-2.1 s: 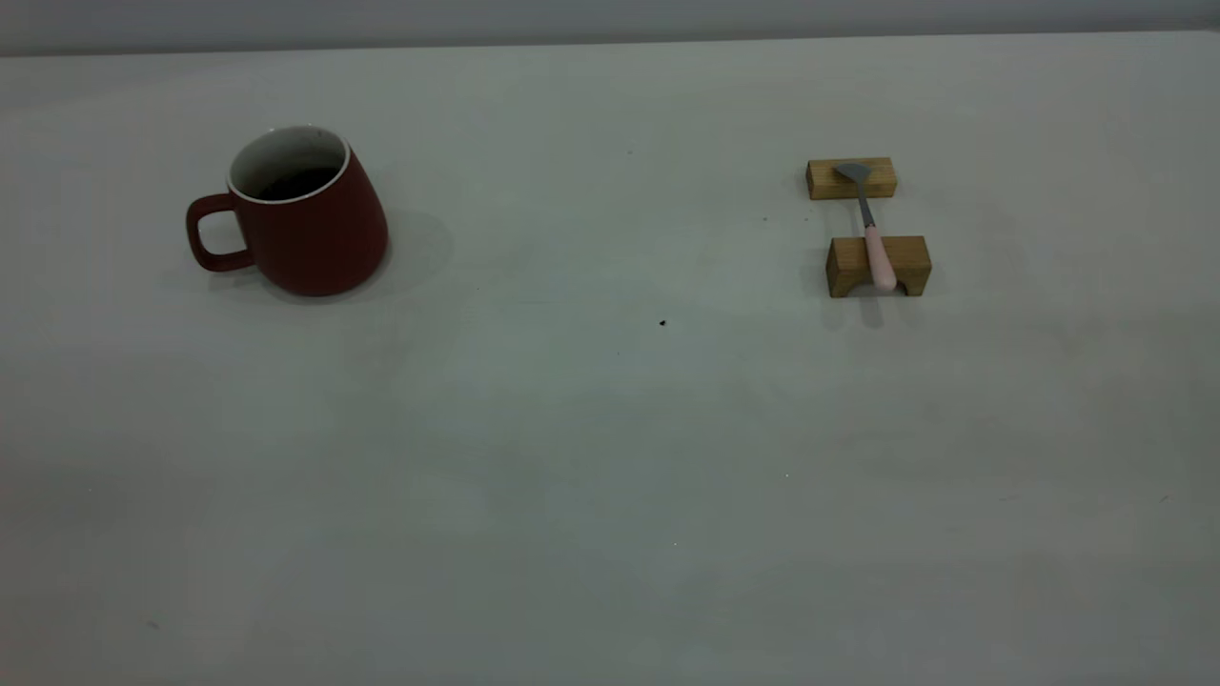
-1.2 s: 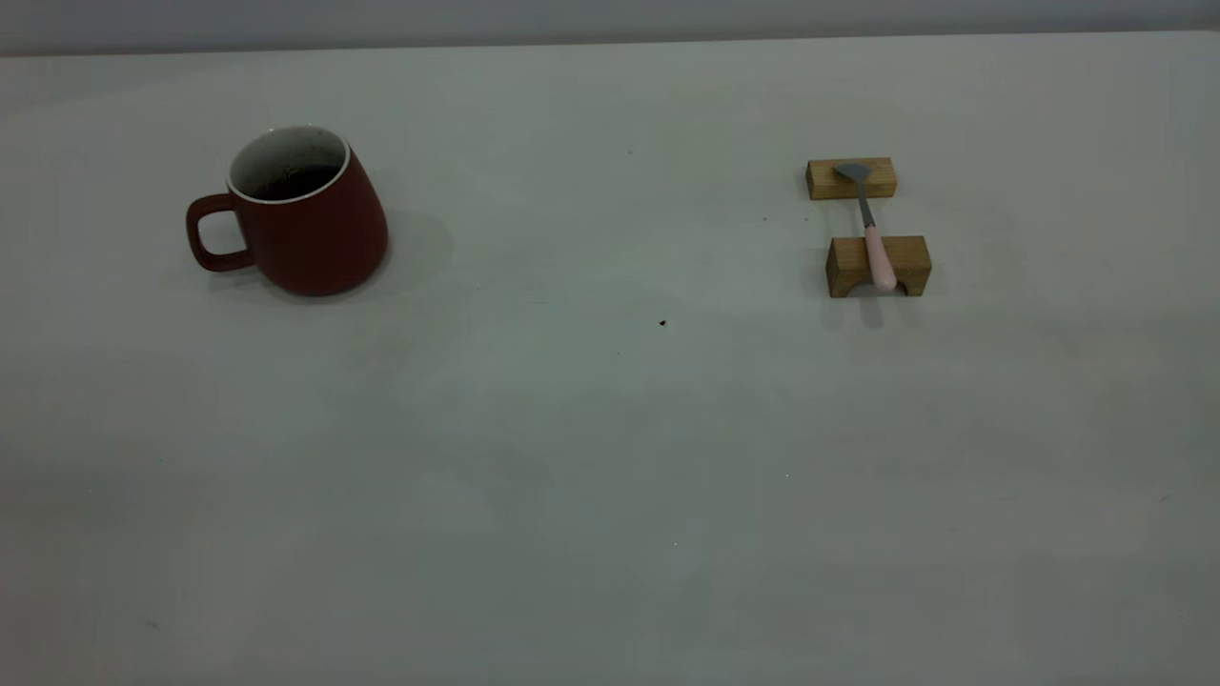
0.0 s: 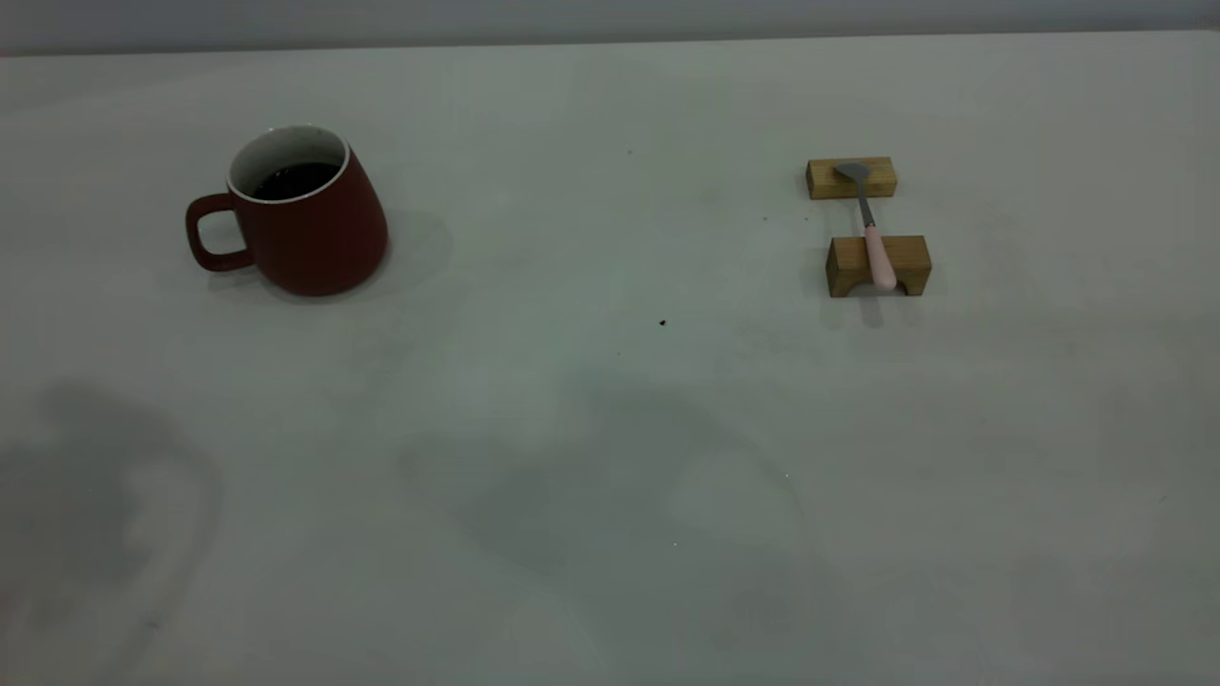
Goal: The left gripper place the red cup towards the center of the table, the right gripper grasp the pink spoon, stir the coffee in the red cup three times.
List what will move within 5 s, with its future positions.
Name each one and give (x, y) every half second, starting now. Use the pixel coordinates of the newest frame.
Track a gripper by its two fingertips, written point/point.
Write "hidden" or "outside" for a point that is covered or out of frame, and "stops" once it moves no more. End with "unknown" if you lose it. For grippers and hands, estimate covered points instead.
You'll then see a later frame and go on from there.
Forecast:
red cup: (297, 213) (297, 213) (297, 213) (297, 213) (307, 208) (347, 211) (445, 226) (530, 237) (541, 238) stops
robot's left gripper: outside outside/(15, 124) (117, 148)/(144, 211) (208, 177)/(221, 225) (230, 197)/(234, 216) (261, 194)/(264, 214) (369, 209)/(372, 230) (468, 217)/(471, 239) (470, 194)/(480, 254) outside outside

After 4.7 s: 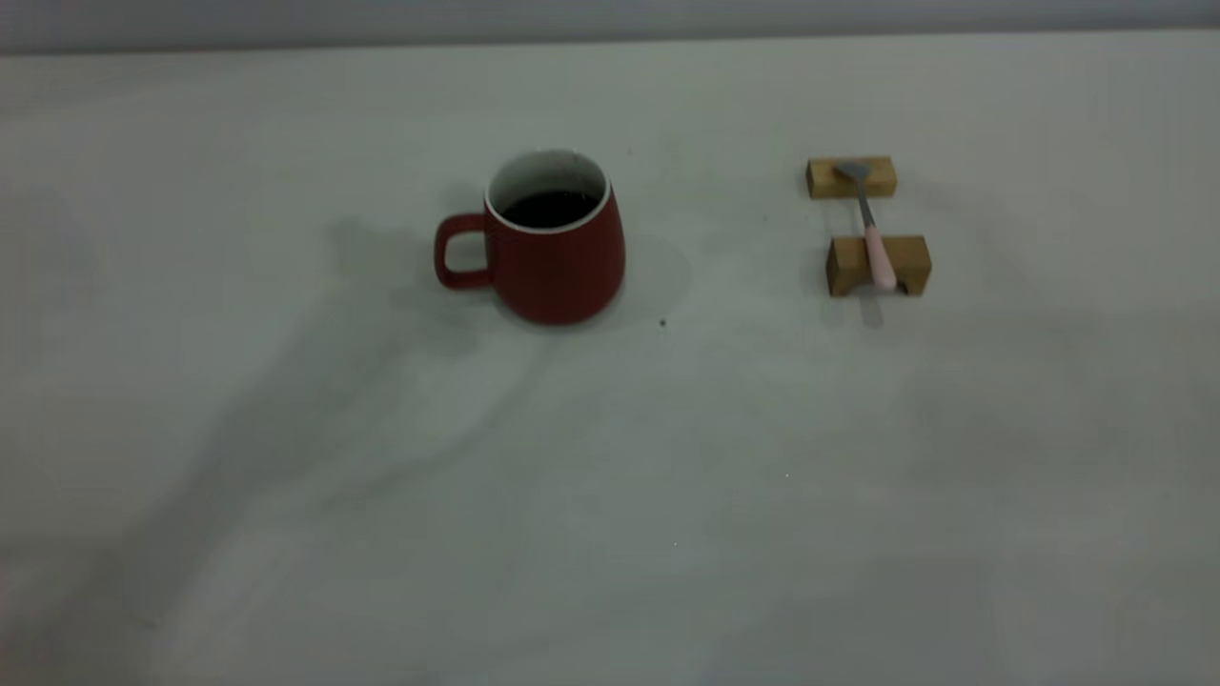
robot's right gripper: outside outside outside outside outside outside outside outside (959, 195)/(1056, 177) (850, 264)/(930, 245) (839, 284)/(915, 266)

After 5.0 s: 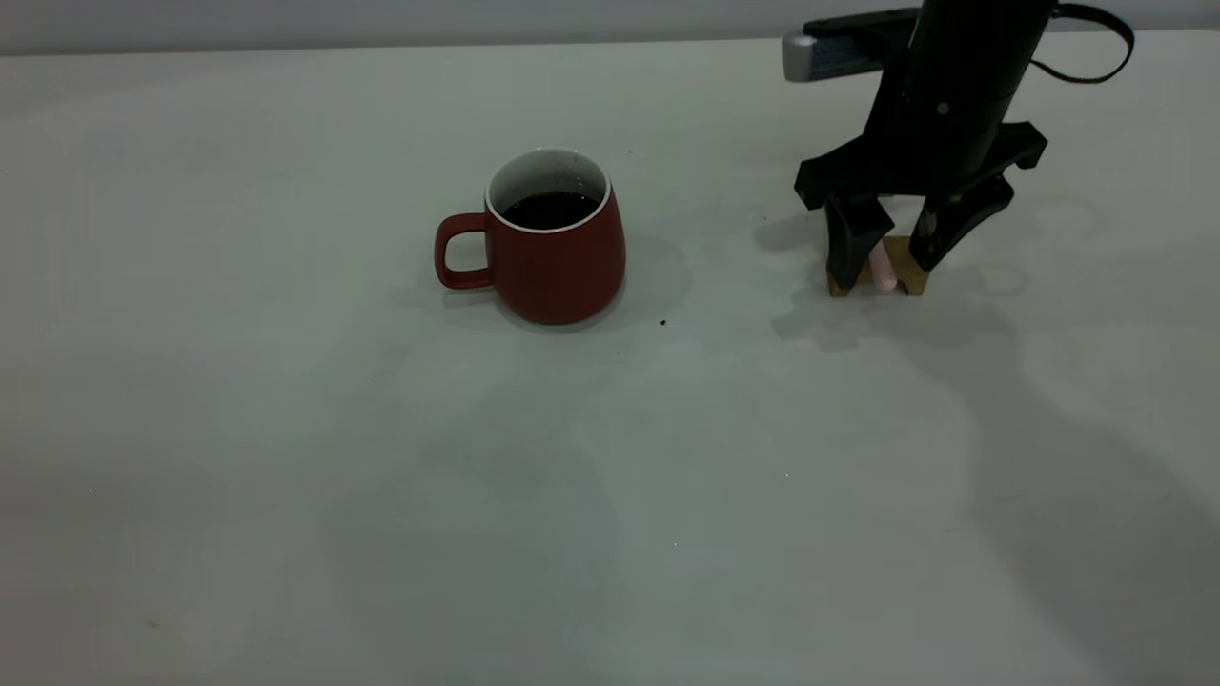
pink-handled spoon: (869, 227) (884, 227) (730, 116) (554, 12) (499, 80) (527, 161) (520, 164) (539, 179) (544, 164) (513, 162) (543, 185)
robot's right gripper: (839, 284)/(915, 266) (878, 290)/(917, 279) (909, 168)/(930, 164) outside outside/(419, 20) (467, 107)/(464, 124) (494, 113)/(489, 127) (526, 116)/(522, 131) (480, 98)/(478, 116) (469, 120)/(467, 137) (517, 142)/(521, 162)

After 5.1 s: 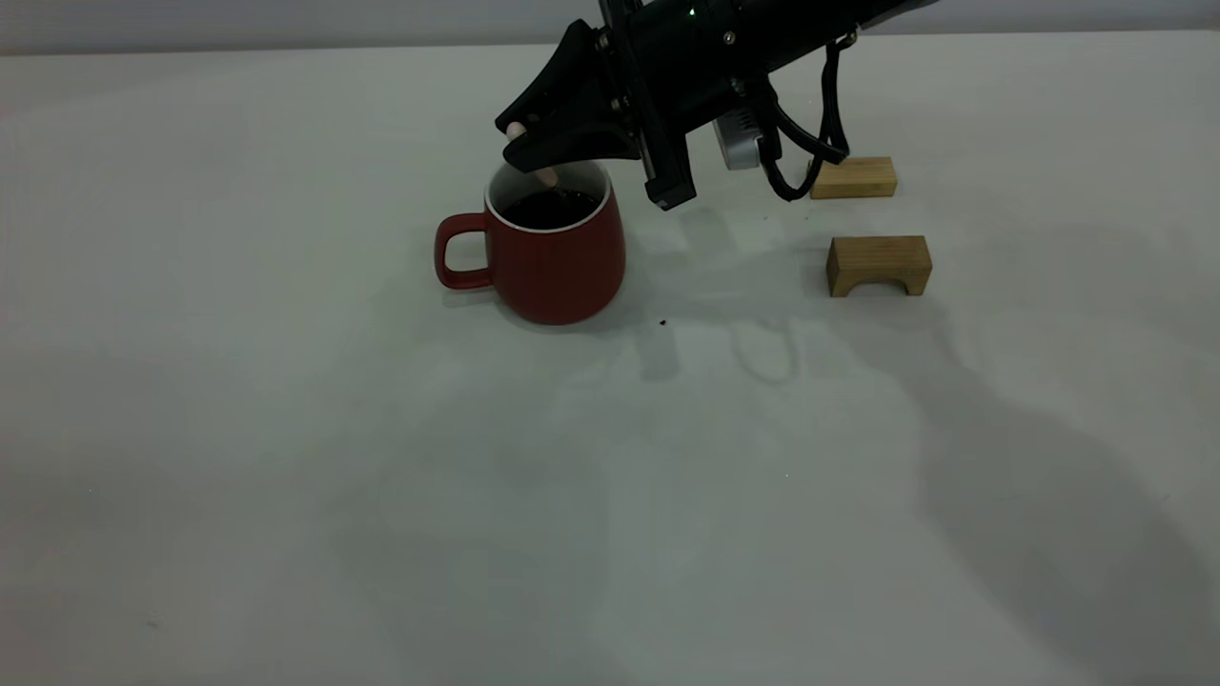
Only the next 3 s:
pink-handled spoon: (555, 192) (528, 225) stops
robot's right gripper: (515, 145)/(519, 165) (500, 138)/(526, 212) outside/(757, 38) outside outside outside outside

